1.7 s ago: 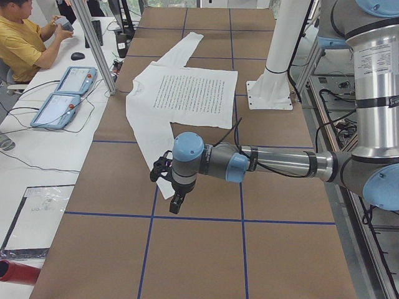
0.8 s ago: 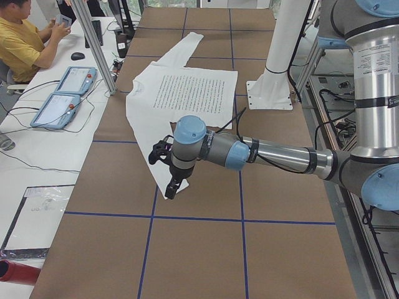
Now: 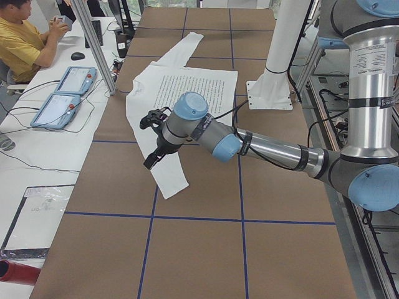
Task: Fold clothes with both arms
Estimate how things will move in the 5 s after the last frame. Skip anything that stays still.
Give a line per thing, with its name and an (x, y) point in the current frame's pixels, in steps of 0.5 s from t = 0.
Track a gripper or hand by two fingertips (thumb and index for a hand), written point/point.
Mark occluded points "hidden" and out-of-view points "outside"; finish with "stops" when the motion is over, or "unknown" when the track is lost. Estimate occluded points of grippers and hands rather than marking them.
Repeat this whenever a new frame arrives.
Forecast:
hand on the left: (53, 22)/(57, 17) (58, 20)/(63, 15) (63, 15)/(67, 11) (65, 6)/(70, 2) (67, 5)/(72, 1) (67, 7)/(72, 5) (58, 26)/(63, 26) (50, 45)/(54, 47) (43, 54)/(46, 58) (36, 59)/(39, 65) (36, 60)/(39, 66)
hand on the right: (59, 19)/(66, 24) (62, 16)/(69, 20) (66, 11)/(72, 15) (68, 3)/(74, 6) (69, 2)/(75, 4) (68, 6)/(73, 7) (59, 24)/(64, 27) (50, 43)/(55, 46) (42, 56)/(48, 59) (35, 66)/(41, 69) (34, 70)/(40, 72)
robot's right gripper: (201, 3)/outside (196, 18)/(195, 13) (196, 30)/(196, 26) (198, 35)/(199, 31) (200, 37)/(200, 34) (201, 38)/(201, 36) (199, 36)/(199, 36) (191, 28)/(191, 28) (175, 29)/(175, 29) (161, 42)/(161, 41) (155, 75)/(155, 75)

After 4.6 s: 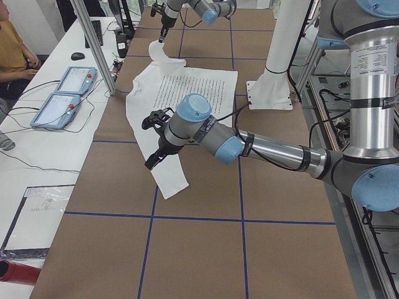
hand on the left: (34, 60)/(37, 67) (37, 60)/(40, 66) (40, 60)/(43, 65) (41, 59)/(44, 64) (34, 58)/(38, 63) (28, 56)/(31, 61) (26, 58)/(30, 63) (27, 59)/(31, 64) (37, 56)/(40, 61) (44, 49)/(46, 54) (50, 41)/(49, 47)
hand on the right: (34, 69)/(39, 71) (35, 70)/(40, 72) (35, 71)/(41, 73) (35, 71)/(41, 73) (31, 66)/(37, 67) (27, 61)/(33, 62) (24, 62)/(31, 63) (25, 62)/(31, 64) (32, 58)/(39, 60) (38, 50)/(45, 52) (42, 41)/(48, 44)
robot's left gripper: (150, 168)/(166, 154) (150, 170)/(166, 156) (151, 174)/(167, 160) (150, 175)/(166, 160) (151, 171)/(166, 156) (161, 180)/(173, 164) (173, 190)/(184, 175) (179, 190)/(189, 177) (181, 188)/(188, 179) (183, 187)/(190, 178) (184, 186)/(187, 182)
robot's right gripper: (157, 50)/(157, 50) (158, 81)/(158, 81) (163, 93)/(163, 92) (159, 89)/(162, 80) (154, 59)/(157, 50) (168, 27)/(166, 20) (177, 18)/(174, 11) stops

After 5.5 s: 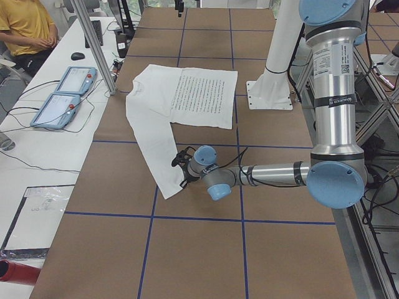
white long-sleeve printed shirt: (175, 107) (175, 105) (176, 102) (178, 100) (179, 98) stops
hand on the left: (52, 40)/(52, 45) (52, 40)/(50, 46) (51, 40)/(49, 46) (50, 41)/(48, 46) (49, 41)/(47, 47) stops
robot's left gripper: (184, 178)/(184, 178) (167, 151)/(167, 151) (146, 110)/(146, 110) (154, 80)/(154, 80) (175, 66)/(175, 66) (184, 69)/(185, 67) (167, 80)/(174, 72) (145, 95)/(158, 88) (143, 107)/(159, 101) stops
robot's right gripper: (180, 18)/(177, 11) (180, 18)/(177, 11) (179, 18)/(177, 11) (179, 18)/(176, 11) (179, 17)/(176, 11) (179, 18)/(176, 11) (176, 27)/(175, 20) (176, 44)/(176, 37) (171, 63)/(172, 54) (173, 78)/(175, 68) (173, 81)/(174, 72)

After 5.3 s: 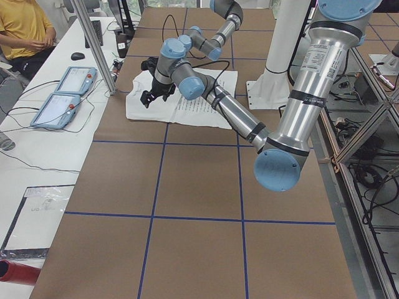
robot's left gripper: (147, 107)/(163, 101) (147, 110)/(163, 103) (148, 113)/(164, 106) (149, 114)/(165, 107) (149, 114)/(165, 107) (149, 113)/(165, 106) (149, 113)/(165, 106) (149, 113)/(165, 106) (149, 113)/(165, 106) (150, 112)/(165, 105) (167, 109)/(178, 99)
robot's right gripper: (173, 83)/(174, 74) (176, 89)/(177, 81) (176, 89)/(176, 82) (175, 88)/(175, 82) (175, 88)/(176, 83) (175, 85)/(175, 85) (174, 80)/(174, 80) (178, 70)/(178, 70) (179, 68)/(179, 68) (177, 67)/(177, 60) (193, 58)/(193, 50)

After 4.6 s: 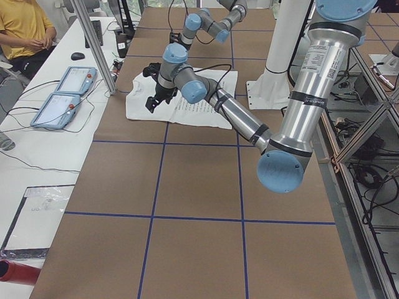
robot's left gripper: (152, 112)/(167, 104) (174, 109)/(184, 98) (207, 112)/(212, 100) (227, 122)/(228, 111) (229, 127)/(230, 117) (229, 127)/(230, 118) (229, 128)/(229, 120) (229, 128)/(229, 122) (229, 127)/(229, 125) (229, 120)/(229, 120) (229, 113)/(229, 113)
robot's right gripper: (179, 65)/(179, 57) (198, 58)/(199, 50) (216, 62)/(217, 55) (219, 63)/(220, 56) (219, 63)/(220, 56) (220, 64)/(220, 57) (220, 64)/(221, 57) (220, 64)/(221, 57) (221, 65)/(221, 57) (223, 65)/(224, 57) (230, 68)/(231, 63)

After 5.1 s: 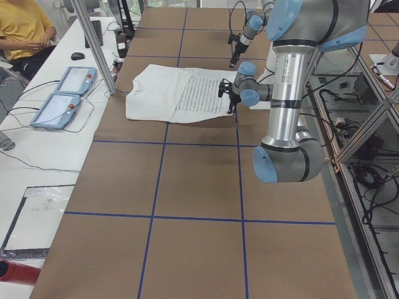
white long-sleeve printed shirt: (180, 95) (180, 94) (180, 94) (180, 94) (184, 95) (188, 95) (193, 96) (188, 97) (185, 99) stops
robot's left gripper: (229, 113)/(229, 113) (229, 111)/(229, 111) (229, 111)/(229, 111) (229, 111)/(229, 110) (231, 106)/(231, 106) (244, 87)/(244, 86) (237, 80)/(237, 80) (201, 86)/(201, 86) (177, 95)/(178, 94) (164, 108)/(164, 108) (160, 113)/(160, 112)
robot's right gripper: (231, 69)/(232, 64) (235, 73)/(235, 69) (236, 74)/(236, 70) (236, 73)/(236, 72) (234, 69)/(234, 69) (241, 44)/(241, 44) (235, 35)/(235, 35) (215, 34)/(215, 34) (189, 43)/(189, 43) (176, 54)/(176, 54) (173, 57)/(173, 57)

